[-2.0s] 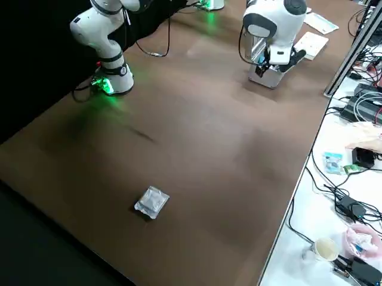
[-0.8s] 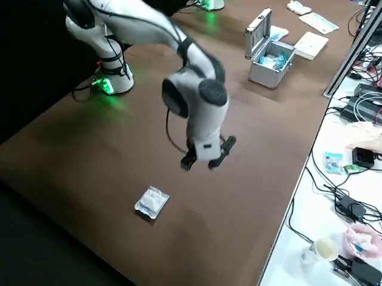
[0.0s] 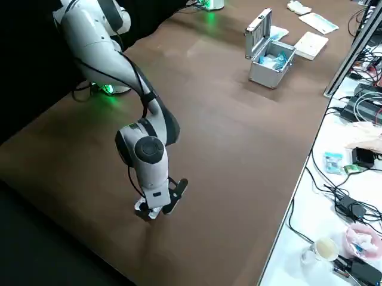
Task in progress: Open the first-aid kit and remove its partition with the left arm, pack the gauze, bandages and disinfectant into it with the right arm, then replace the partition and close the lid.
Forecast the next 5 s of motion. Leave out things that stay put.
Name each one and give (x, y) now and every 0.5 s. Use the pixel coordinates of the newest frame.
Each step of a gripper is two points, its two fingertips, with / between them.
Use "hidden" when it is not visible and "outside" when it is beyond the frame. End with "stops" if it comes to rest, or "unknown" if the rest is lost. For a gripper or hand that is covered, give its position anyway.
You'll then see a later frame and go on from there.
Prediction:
white gauze packet: (152, 202) (150, 202) (158, 197) (177, 183) (210, 136) (246, 80) (264, 54) (273, 44) (278, 42) (279, 46) (276, 54)
robot's left gripper: outside outside outside outside outside outside outside outside outside (321, 1)/outside (314, 31)/(319, 26)
robot's right gripper: (150, 211)/(161, 194) (151, 208)/(159, 197) (153, 206)/(158, 199) (182, 186)/(184, 181) (217, 137)/(220, 133) (249, 79)/(252, 76) (276, 48)/(280, 45) (282, 43)/(286, 41) (274, 45)/(278, 43) (281, 46)/(285, 44) (279, 49)/(289, 42)

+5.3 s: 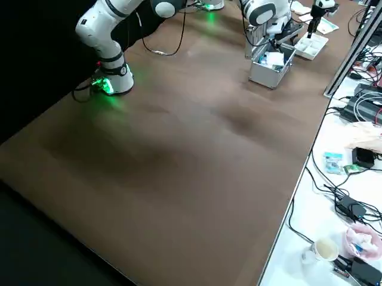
white partition tray: (310, 45) (310, 45) (310, 45) (312, 43) (315, 41) (319, 20) (311, 21) (302, 27) (292, 33) (288, 39) (285, 44)
robot's left gripper: (310, 37)/(314, 31) (307, 43)/(310, 38) (308, 43)/(310, 40) (309, 41)/(309, 41) (312, 39)/(312, 39) (320, 14)/(320, 14) (307, 10)/(307, 9) (299, 14)/(300, 14) (288, 28)/(288, 27) (288, 34)/(288, 33) (283, 39)/(283, 38)
robot's right gripper: (281, 52)/(293, 45) (283, 56)/(294, 50) (275, 55)/(286, 49) (258, 65)/(270, 56) (253, 74)/(264, 65) (243, 82)/(254, 72) (234, 101)/(243, 91) (240, 91)/(249, 83) (237, 78)/(248, 68) (229, 52)/(244, 38) (223, 46)/(238, 33)

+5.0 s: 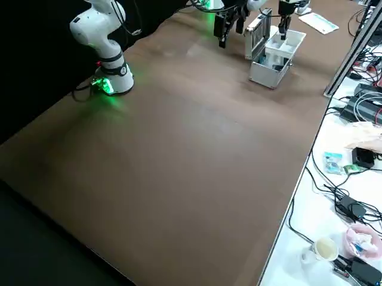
white partition tray: (285, 44) (282, 48) (279, 50) (277, 52) (275, 54) (275, 54) stops
robot's left gripper: (283, 39)/(283, 38) (280, 42)/(280, 42) (278, 43)/(278, 43) (275, 46)/(276, 46) (273, 48)/(274, 48) (273, 48)/(273, 48) (273, 48)/(273, 48) (273, 48)/(273, 48) (272, 50)/(272, 50) (272, 51)/(272, 51) (272, 51)/(275, 48)

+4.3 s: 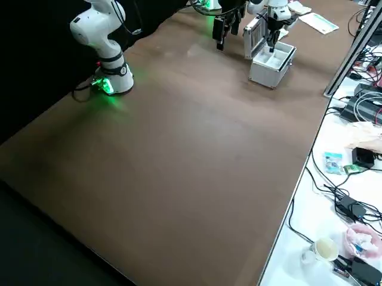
silver first-aid kit lid: (257, 33) (257, 33) (258, 33) (258, 33) (258, 33) (258, 33) (259, 34) (266, 41) (273, 48) (276, 51) (276, 51)
robot's left gripper: (272, 51)/(272, 51) (271, 52)/(273, 49) (275, 44)/(277, 41) (277, 26)/(278, 24) (269, 0)/(269, 0) (253, 5)/(253, 5) (254, 18)/(254, 17) (274, 24)/(274, 24) (283, 18)/(284, 16) outside outside

